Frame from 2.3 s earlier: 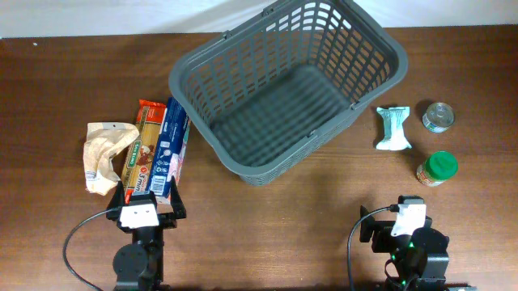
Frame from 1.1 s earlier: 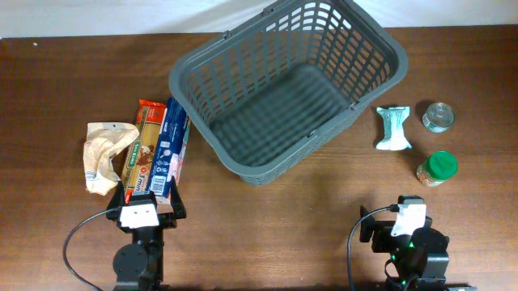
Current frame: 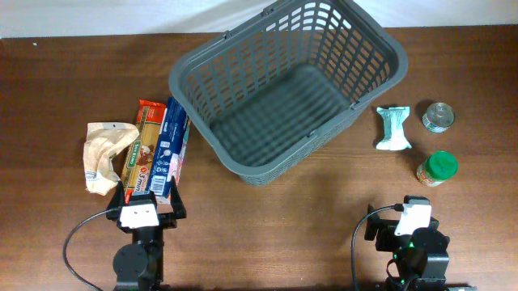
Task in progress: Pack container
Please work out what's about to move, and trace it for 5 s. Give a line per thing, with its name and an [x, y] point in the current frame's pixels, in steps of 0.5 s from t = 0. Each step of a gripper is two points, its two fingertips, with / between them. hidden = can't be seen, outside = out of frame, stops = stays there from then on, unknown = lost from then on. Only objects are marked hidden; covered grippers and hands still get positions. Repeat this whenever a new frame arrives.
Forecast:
robot's left gripper: [126, 182]/[171, 177] [126, 182]/[171, 177] [127, 182]/[171, 177] [142, 187]/[185, 186] [110, 149]/[159, 143] [115, 126]/[160, 123] [157, 155]/[160, 155] [192, 151]/[193, 151] [209, 160]/[209, 160] [210, 146]/[210, 146] [211, 126]/[211, 126]
robot's right gripper: [371, 207]/[412, 209] [372, 204]/[413, 206] [370, 192]/[412, 192] [357, 193]/[393, 192] [377, 127]/[420, 131] [422, 51]/[464, 61] [444, 46]/[463, 55] [441, 33]/[453, 39] [435, 37]/[435, 37] [403, 37]/[403, 37] [397, 49]/[397, 49]

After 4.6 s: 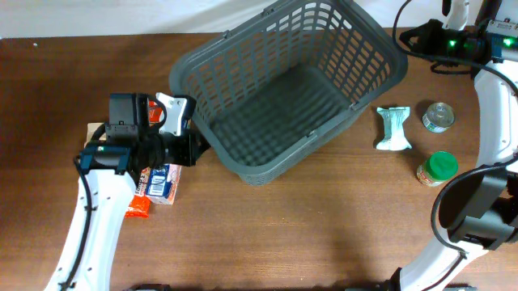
grey plastic basket: [289, 91] [291, 82] [291, 81] [291, 80] [291, 80] [291, 80] [290, 79] [290, 76] [290, 70] [291, 61] [291, 60]
robot's left gripper: [211, 142]/[211, 142] [211, 123]/[211, 123] [209, 114]/[209, 114] [176, 126]/[178, 126] [133, 144]/[166, 130] [127, 145]/[164, 130] [127, 145]/[163, 130] [127, 145]/[163, 130] [127, 145]/[163, 130] [127, 145]/[163, 130] [125, 138]/[161, 124]
robot's right gripper: [402, 37]/[402, 37] [396, 53]/[396, 53] [393, 57]/[393, 57] [419, 20]/[419, 20] [385, 26]/[417, 22] [377, 28]/[409, 21] [377, 44]/[389, 42] [381, 60]/[387, 60] [381, 76]/[386, 77] [378, 75]/[389, 79] [397, 16]/[430, 22]

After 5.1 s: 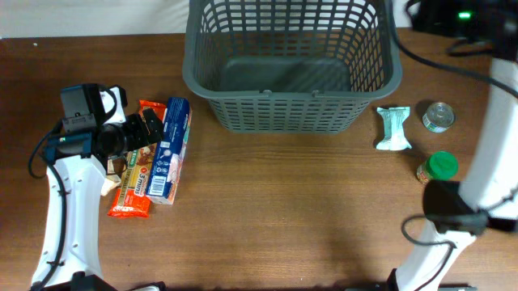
blue tissue multipack: [169, 150] [169, 150] [169, 150] [160, 123] [142, 69] hidden [293, 27] [291, 65] stops
robot's left gripper: [125, 138]/[161, 124] [133, 151]/[168, 144] [153, 158]/[184, 162] [163, 160]/[167, 160] [126, 57]/[133, 58] outside [275, 27]/[277, 33] [274, 20]/[289, 57] [128, 1]/[177, 27] [117, 106]/[149, 109] [136, 158]/[163, 159]
robot's right gripper: [415, 5]/[454, 11] outside stops

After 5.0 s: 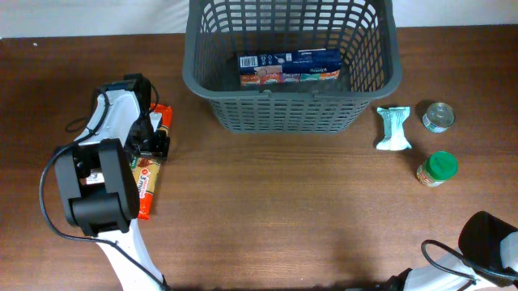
orange spaghetti packet: [143, 160] [143, 158] [148, 124] [125, 28] hidden [293, 71] [291, 78] [288, 87] [285, 94] stops
robot's left gripper: [136, 158]/[163, 159] [144, 159]/[146, 159] [151, 119]/[154, 119] outside [288, 6]/[288, 9] [300, 70]/[301, 72] [286, 72]/[287, 74] [268, 24]/[294, 62] [59, 35]/[110, 44] [73, 143]/[106, 135] [89, 154]/[123, 148]

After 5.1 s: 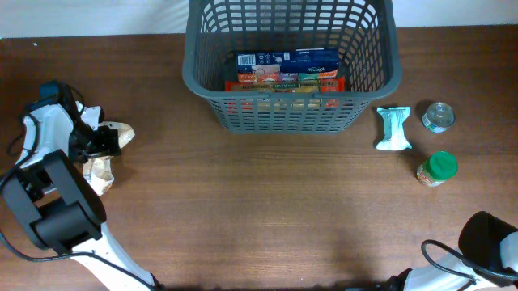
beige pouch: [104, 155] [99, 135] [100, 82] [188, 17] [310, 32] [324, 74] [323, 94] stops
robot's left gripper: [93, 155]/[120, 150] [113, 157]/[113, 157] [72, 72]/[72, 72] outside [287, 36]/[287, 36] [319, 63]/[319, 78] outside/[303, 39] outside [54, 38]/[110, 41] stops
robot's right gripper: outside outside outside outside outside outside outside outside outside outside [463, 104]/[500, 127]

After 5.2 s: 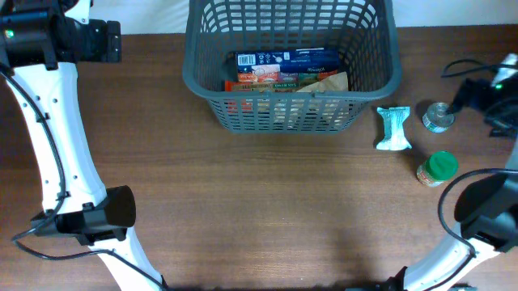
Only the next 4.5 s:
green-lidded jar: [437, 168] [437, 168] [437, 168] [437, 168] [437, 168] [435, 168] [440, 161] [465, 101] [390, 38] [341, 68]
robot's right gripper: [446, 113]/[485, 132] [446, 124]/[491, 142] [427, 147]/[466, 166] [420, 156]/[455, 178] [420, 151]/[453, 172] [417, 157]/[447, 178] [422, 165]/[440, 178] [473, 87]/[496, 102] [377, 32]/[403, 33] [325, 64]/[345, 64]

